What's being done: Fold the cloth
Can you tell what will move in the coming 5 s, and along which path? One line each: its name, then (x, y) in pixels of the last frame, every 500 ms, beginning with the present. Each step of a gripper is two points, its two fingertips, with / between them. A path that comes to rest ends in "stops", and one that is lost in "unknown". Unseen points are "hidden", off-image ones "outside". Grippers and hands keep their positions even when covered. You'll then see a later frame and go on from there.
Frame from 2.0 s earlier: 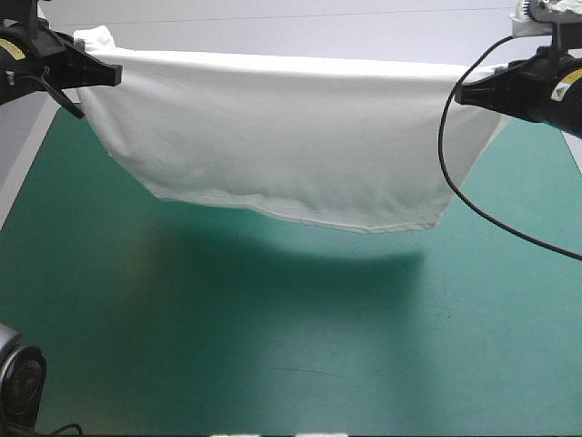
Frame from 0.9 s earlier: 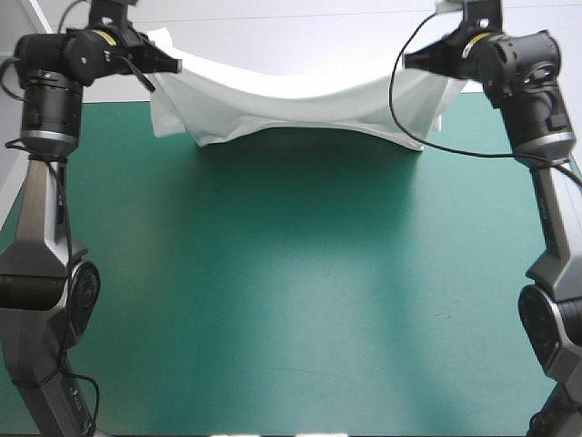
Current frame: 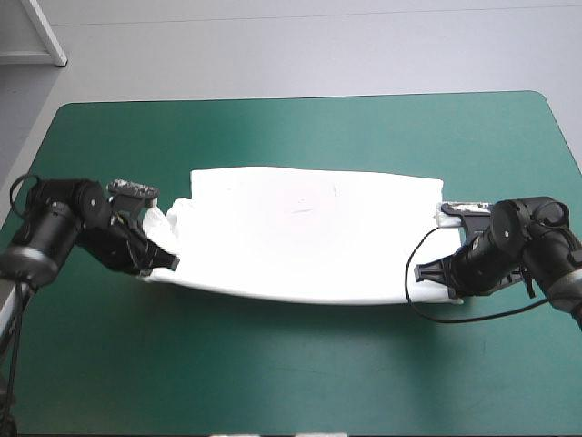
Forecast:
white T-shirt: (307, 238) (306, 267) stops
left gripper: (148, 272)/(152, 269) (149, 320)/(156, 315) (142, 282)/(156, 260) (123, 253)/(135, 229) (140, 250)/(145, 241) (137, 241)/(140, 236) (159, 235)/(162, 231) (201, 248)/(208, 243) (208, 256)/(225, 249) (181, 230)/(197, 223) (165, 230)/(182, 218)
right gripper: (453, 293)/(450, 289) (443, 327)/(437, 317) (442, 290)/(432, 265) (445, 290)/(435, 264) (445, 291)/(435, 264) (445, 291)/(435, 263) (444, 288)/(434, 260) (442, 281)/(433, 253) (442, 266)/(436, 238) (447, 258)/(443, 234) (453, 257)/(450, 247)

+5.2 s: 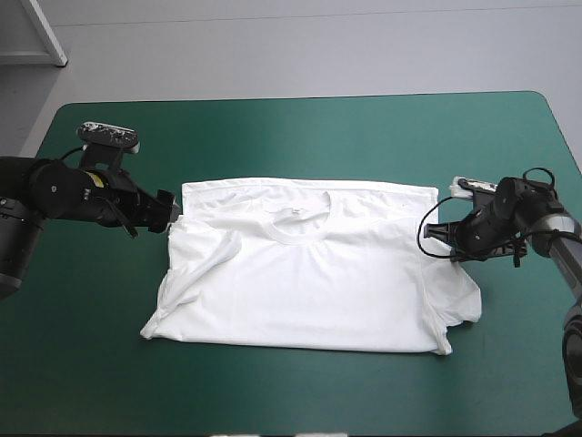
white T-shirt: (309, 267) (315, 267) (311, 267) (308, 267) (308, 267) (308, 267) (308, 267) (308, 268) (308, 261) (308, 239) (308, 217)
left gripper: (159, 230)/(176, 217) (159, 230)/(176, 217) (159, 231)/(176, 218) (160, 239)/(177, 225) (166, 284)/(181, 272) (172, 329)/(185, 319) (172, 332)/(183, 325) (173, 335)/(179, 329) (175, 316)/(180, 313) (182, 257)/(186, 254) (189, 198)/(193, 195)
right gripper: (455, 257)/(452, 252) (451, 246)/(448, 242) (401, 259)/(397, 244) (362, 276)/(357, 252) (395, 316)/(387, 289) (427, 355)/(418, 326) (421, 355)/(413, 329) (413, 354)/(406, 331) (408, 331)/(402, 313) (406, 267)/(401, 256) (405, 203)/(401, 198)

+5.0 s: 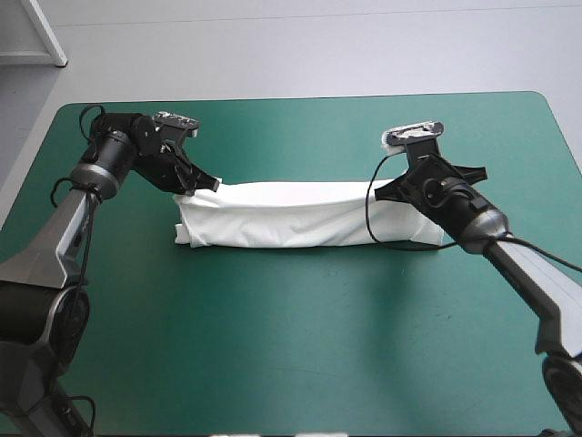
white T-shirt: (308, 215) (308, 212) (308, 209) (309, 208) (309, 208) (309, 208) (308, 205) (299, 196) (287, 184) (281, 181) (277, 183)
left gripper: (189, 193)/(194, 190) (194, 191)/(198, 188) (198, 170)/(208, 166) (225, 173)/(239, 170) (258, 193)/(270, 191) (288, 211)/(294, 209) (291, 212)/(296, 210) (292, 212)/(297, 210) (292, 212)/(297, 210) (264, 211)/(269, 209) (218, 210)/(223, 208)
right gripper: (405, 198)/(401, 194) (397, 196)/(393, 193) (399, 179)/(393, 165) (424, 181)/(420, 160) (430, 197)/(428, 174) (418, 211)/(419, 188) (405, 198)/(406, 186) (379, 167)/(379, 161) (351, 137)/(351, 130) (338, 129)/(338, 123) (328, 130)/(328, 124)

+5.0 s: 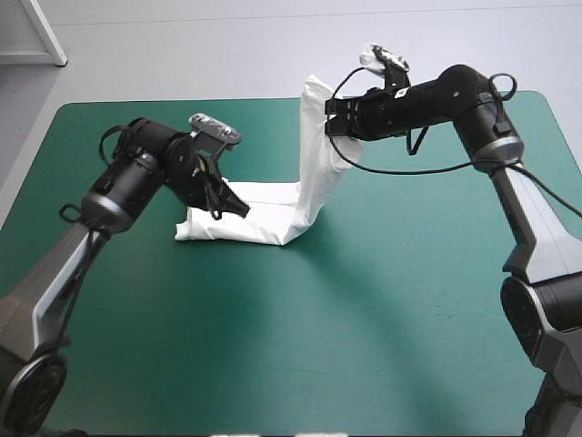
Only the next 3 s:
white T-shirt: (277, 183) (246, 194) (235, 204) (232, 206) (231, 206) (272, 205) (377, 216)
left gripper: (217, 210)/(223, 208) (148, 309)/(153, 305) (140, 324)/(145, 321) stops
right gripper: (328, 130)/(328, 124) (230, 158)/(230, 152) (246, 171)/(240, 160) (262, 189)/(256, 180) (272, 209)/(268, 204) (320, 205)/(317, 202) (432, 218)/(428, 215)

